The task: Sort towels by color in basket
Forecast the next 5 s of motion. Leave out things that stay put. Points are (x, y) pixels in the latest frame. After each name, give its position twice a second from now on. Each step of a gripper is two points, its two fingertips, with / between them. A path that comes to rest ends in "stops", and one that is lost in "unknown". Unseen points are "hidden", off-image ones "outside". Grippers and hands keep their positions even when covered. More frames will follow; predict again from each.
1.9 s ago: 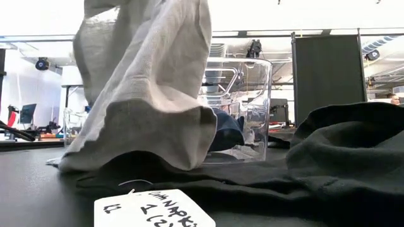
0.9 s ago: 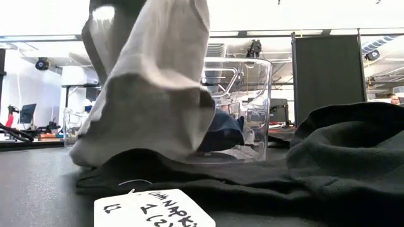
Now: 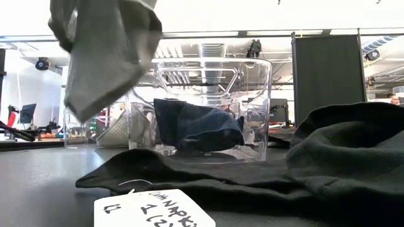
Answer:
light gray towel: (106, 28) (112, 35) (118, 42) (130, 42) (144, 40) (158, 38) (158, 35) (154, 31) (151, 29) (136, 32) (109, 31)

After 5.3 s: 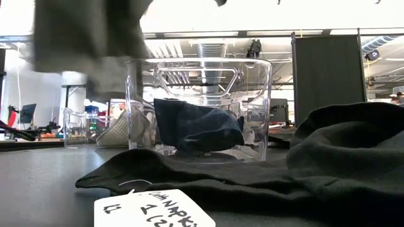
light gray towel: (92, 29) (112, 38) (104, 32) (97, 25) (101, 27) (99, 40) (124, 43) (129, 49) (128, 55) (135, 49) (128, 38)

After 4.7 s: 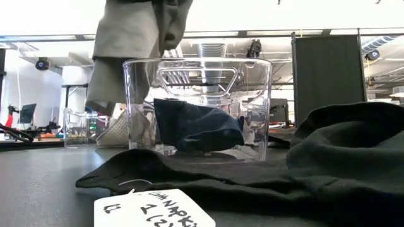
light gray towel: (133, 42) (125, 35) (103, 22) (113, 30) (126, 61) (114, 94) (109, 111) (99, 116) (92, 119) (90, 123) (90, 124)
left gripper: outside outside outside outside (127, 40)/(131, 39) (117, 69)/(121, 67) (107, 94)/(111, 92) (95, 106)/(98, 105) (88, 110)/(92, 109) (85, 116)/(91, 116) (84, 118)/(95, 119)
right gripper: outside outside outside outside (237, 10)/(241, 10) (259, 14)/(263, 13) (263, 18)/(267, 17) (263, 19)/(267, 19) (262, 24)/(266, 24) (261, 27)/(265, 26) (261, 27)/(265, 26)

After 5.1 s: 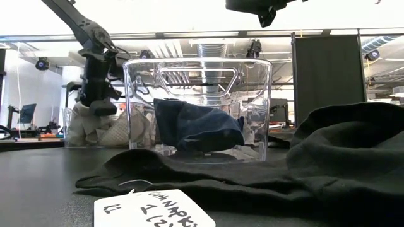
left gripper: (83, 118)/(96, 119) (84, 117)/(98, 119) (82, 117)/(96, 119) (84, 109)/(95, 112) (88, 101)/(97, 105) (95, 96)/(103, 98) (106, 83)/(113, 83) (118, 70)/(123, 69) (126, 58)/(130, 56) (129, 48)/(133, 45) (132, 53)/(135, 49)
right gripper: (261, 27)/(265, 26) (261, 27)/(265, 26) (262, 28)/(266, 28) (262, 28)/(266, 28) (262, 29)/(266, 29) (264, 38)/(268, 38) (268, 56)/(272, 56) (273, 74)/(277, 75) (278, 94)/(283, 94) (285, 115)/(292, 114) (287, 126)/(296, 124)

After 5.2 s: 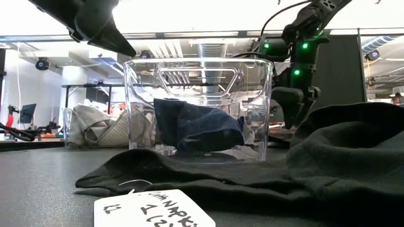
black towel: (288, 139) (288, 139) (288, 139) (290, 132) (291, 92) (276, 48) (263, 19) (259, 6) (224, 15) (224, 23) (220, 24)
left gripper: (133, 57)/(136, 53) (132, 75)/(134, 71) (141, 61)/(143, 56) (146, 51)/(148, 47) (156, 24)/(158, 20) outside outside outside (184, 9)/(187, 3) (199, 17)/(202, 10) (207, 18)/(210, 13)
right gripper: (287, 129)/(297, 127) (285, 139)/(299, 137) (288, 141)/(300, 139) (292, 129)/(297, 129) (291, 53)/(296, 54) outside outside outside outside outside outside

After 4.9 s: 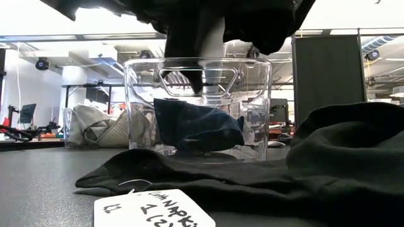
black towel: (224, 24) (202, 23) (186, 28) (176, 31) (165, 34) (166, 40) (171, 41) stops
right gripper: outside outside outside (203, 1)/(207, 3) (205, 17)/(209, 15) (200, 8)/(204, 4) outside outside outside outside outside

